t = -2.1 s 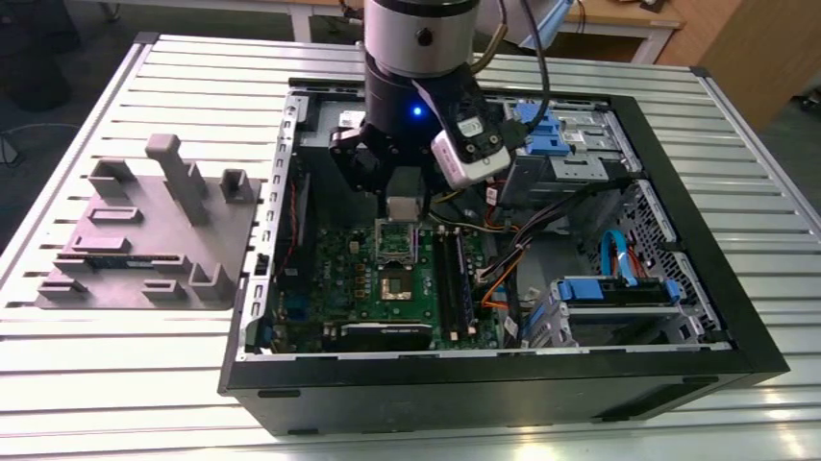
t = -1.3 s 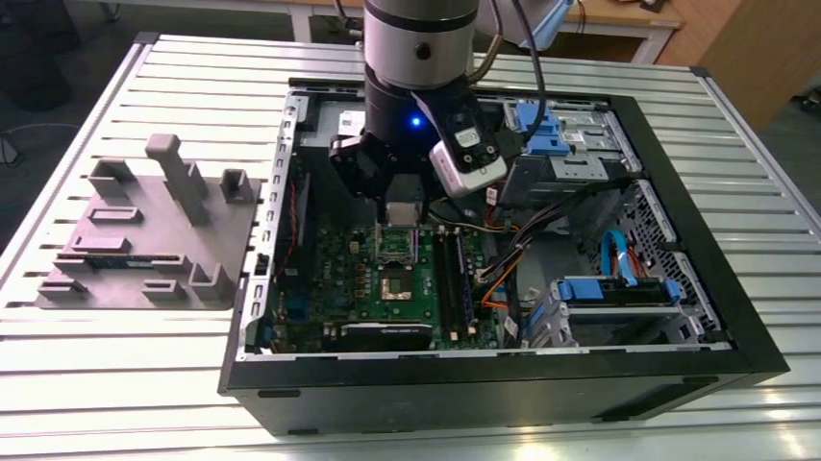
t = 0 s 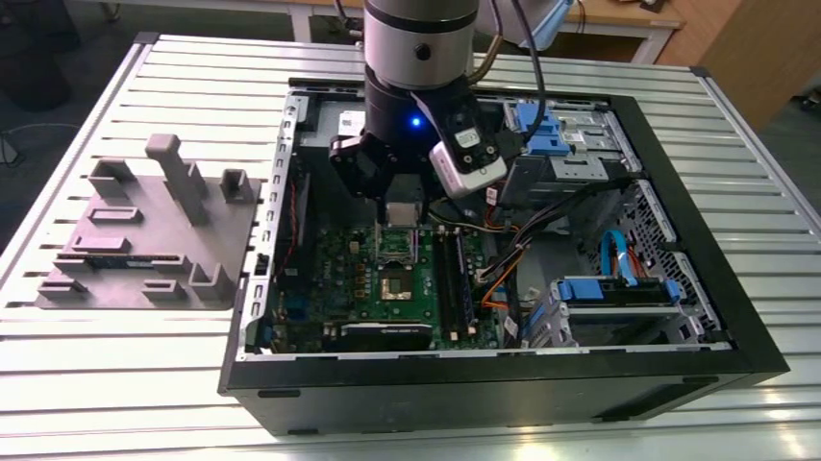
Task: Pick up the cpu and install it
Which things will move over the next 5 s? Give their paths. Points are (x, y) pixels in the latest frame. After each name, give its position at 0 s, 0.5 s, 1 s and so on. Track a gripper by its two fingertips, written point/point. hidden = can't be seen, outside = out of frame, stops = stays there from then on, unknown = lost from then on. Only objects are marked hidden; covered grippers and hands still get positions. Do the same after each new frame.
square silver CPU: (402, 214) (402, 218) (401, 222) (400, 227) (400, 229) (399, 230) (399, 230) (399, 233) (399, 240) stops
gripper: (424, 222)/(389, 223) (424, 225)/(389, 226) (423, 230)/(388, 231) (422, 234)/(388, 235) (422, 238)/(388, 238) (421, 238)/(388, 239) (421, 238)/(388, 239) (421, 240)/(388, 240) (421, 246)/(388, 247) stops

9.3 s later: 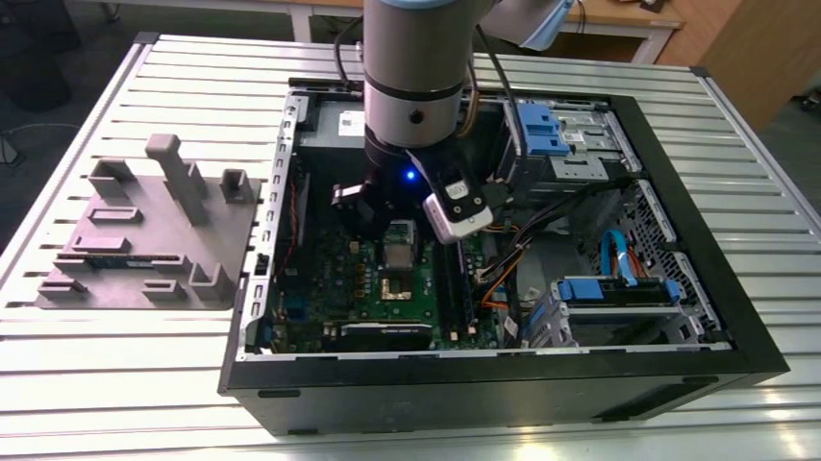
square silver CPU: (398, 256) (398, 257) (398, 258) (399, 259) (399, 260) (399, 261) (399, 263) (399, 264) (399, 265) (398, 268) (398, 273)
gripper: (421, 262)/(388, 263) (421, 264)/(388, 264) (421, 265)/(388, 266) (421, 266)/(388, 267) (421, 267)/(388, 268) (421, 268)/(388, 269) (422, 269)/(388, 270) (422, 270)/(388, 271) (422, 272)/(388, 273) (421, 276)/(388, 277) (420, 280)/(388, 281)

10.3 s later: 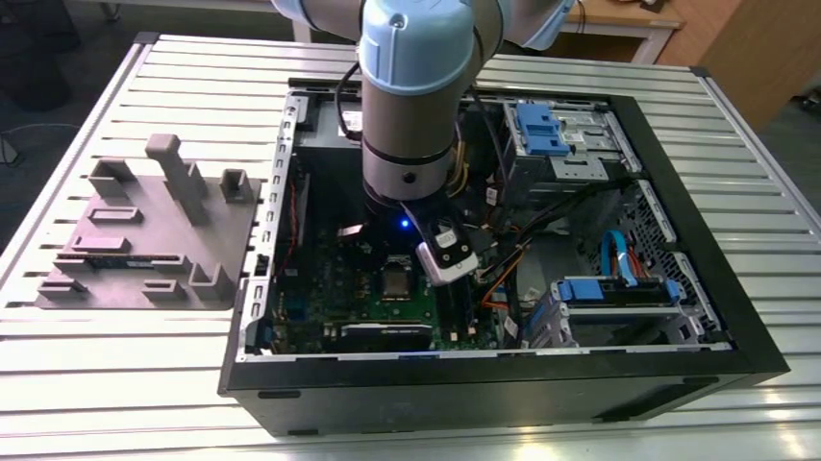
gripper: (417, 291)/(386, 292) (417, 291)/(386, 292) (420, 290)/(384, 292) (420, 289)/(384, 290) (420, 286)/(384, 287) (415, 285)/(389, 286) (406, 286)/(398, 286) stops

